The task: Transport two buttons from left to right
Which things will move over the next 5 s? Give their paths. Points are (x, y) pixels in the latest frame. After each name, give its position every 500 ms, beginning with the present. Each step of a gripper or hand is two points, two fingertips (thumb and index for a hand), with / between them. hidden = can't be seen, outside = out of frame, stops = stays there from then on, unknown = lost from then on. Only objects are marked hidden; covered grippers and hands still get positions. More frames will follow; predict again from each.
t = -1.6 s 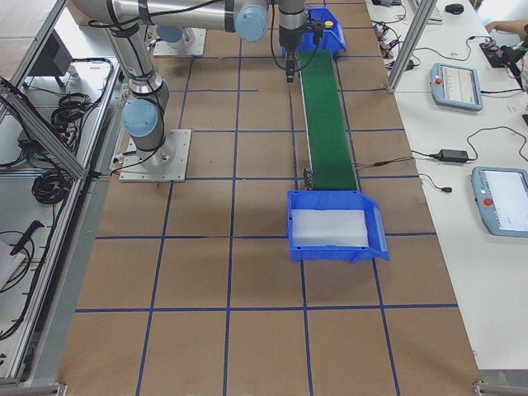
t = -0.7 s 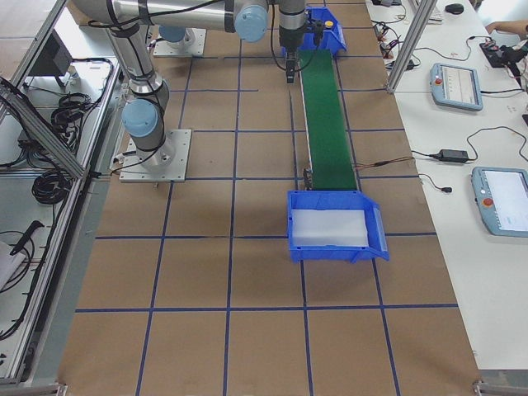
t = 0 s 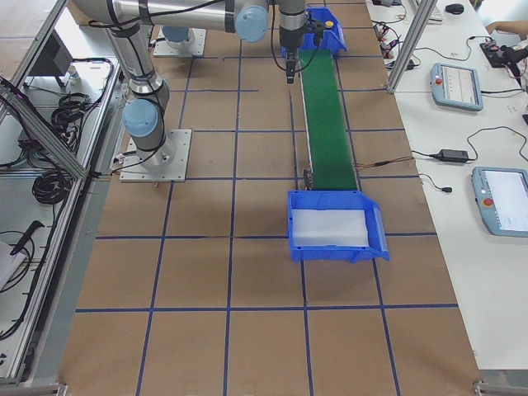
right gripper: outside outside (305, 24)/(305, 18) (305, 25)/(305, 20) (305, 27)/(305, 21) (305, 29)/(305, 23) (304, 24)/(304, 19) (306, 23)/(306, 18) (309, 28)/(309, 23) (313, 34)/(313, 29) (315, 41)/(315, 36)

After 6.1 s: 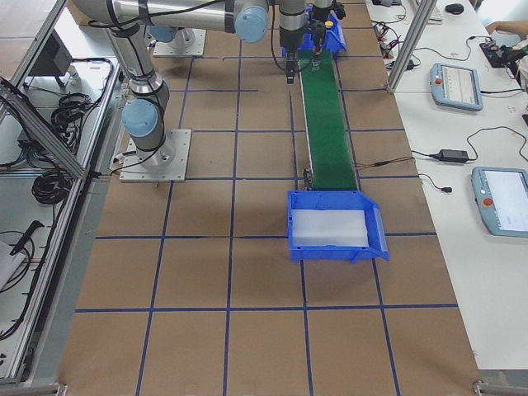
red push button: (316, 59) (316, 60) (317, 61) (317, 63) (317, 64) (318, 66) (318, 69) (318, 71) (319, 73) (319, 75) (319, 77)
right gripper: (317, 56)/(317, 51) (317, 41)/(317, 34) (318, 30)/(318, 22) outside outside outside outside outside outside outside outside

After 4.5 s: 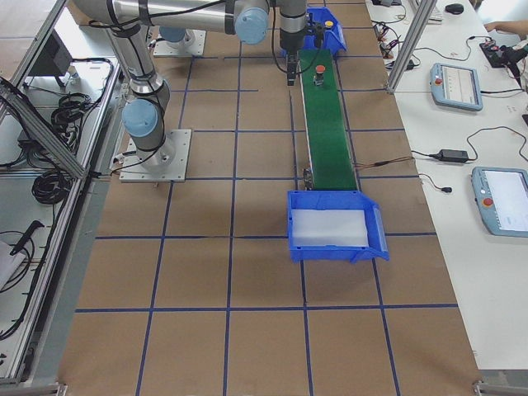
red push button: (319, 75) (319, 77) (320, 80) (320, 82) (321, 84) (321, 87) (322, 89) (322, 92) (322, 94) hidden hidden
left gripper: (290, 86)/(290, 76) (290, 86)/(290, 76) (291, 86)/(291, 76) (291, 86)/(291, 77) (292, 88)/(292, 78) (295, 91)/(295, 81) (298, 95)/(298, 84) (312, 107)/(313, 95) (327, 119)/(328, 106) (333, 129)/(326, 113) (337, 137)/(321, 120)

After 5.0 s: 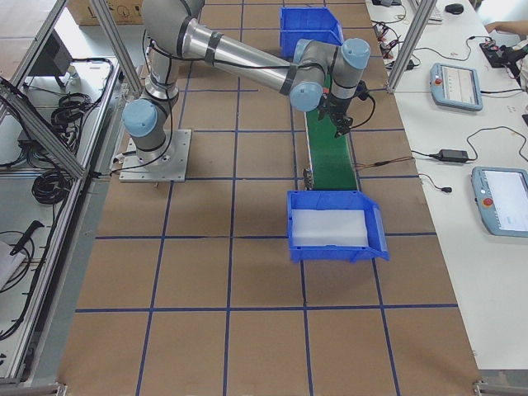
yellow push button: hidden hidden hidden (314, 45) (315, 48) (316, 51) (317, 54) (318, 56) (318, 58) (319, 60) (319, 63)
left gripper: (337, 137)/(321, 120) (336, 137)/(317, 125) (336, 136)/(314, 130) (336, 136)/(311, 136) (337, 138)/(312, 138) (339, 140)/(314, 141) (340, 141)/(315, 142) stops
right gripper: outside outside outside (315, 44)/(315, 38) (317, 46)/(316, 40) (319, 48)/(317, 43) (323, 41)/(319, 35) (326, 29)/(322, 22) outside outside outside
human hand: (490, 32)/(485, 29) (490, 32)/(485, 29) (490, 32)/(485, 29) (490, 32)/(485, 29) (490, 32)/(485, 29) (490, 32)/(485, 29) (490, 32)/(485, 29) (490, 32)/(485, 29) (467, 16)/(461, 7) (460, 12)/(453, 4) (459, 12)/(451, 5)

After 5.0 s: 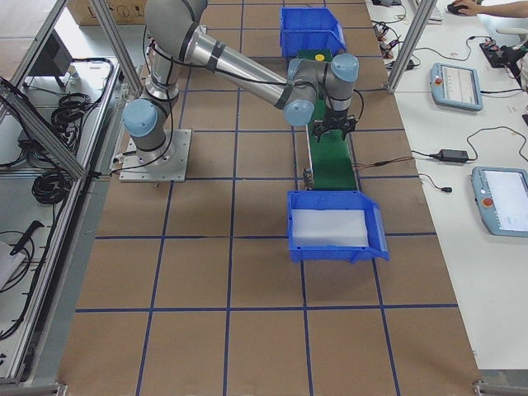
red push button: hidden (328, 129) (328, 130) (328, 133) (329, 136) (331, 137) (336, 137) (341, 137) (350, 152) (350, 175) (339, 199)
left gripper: (343, 139)/(318, 143) (343, 140)/(318, 143) (342, 140)/(318, 143) (342, 139)/(318, 141) (342, 138)/(318, 140) (343, 137)/(321, 139) (345, 136)/(327, 137) (348, 135)/(334, 135) (356, 149)/(343, 150) (357, 173)/(343, 174) (347, 197)/(332, 198)

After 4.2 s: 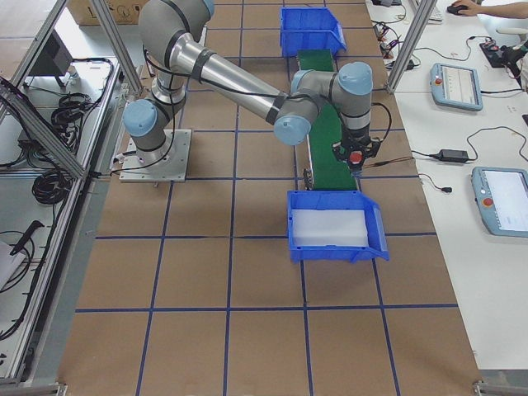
red push button: (356, 163) (345, 187) (334, 211) (324, 231) (321, 233) stops
left gripper: (362, 161)/(348, 162) (352, 185)/(338, 186) (342, 209)/(327, 209) (333, 229)/(317, 230) (332, 232)/(312, 233) (334, 233)/(308, 233) (347, 209)/(316, 212) (354, 170)/(325, 177) (345, 157)/(317, 161) (336, 143)/(309, 145) (336, 141)/(309, 142)

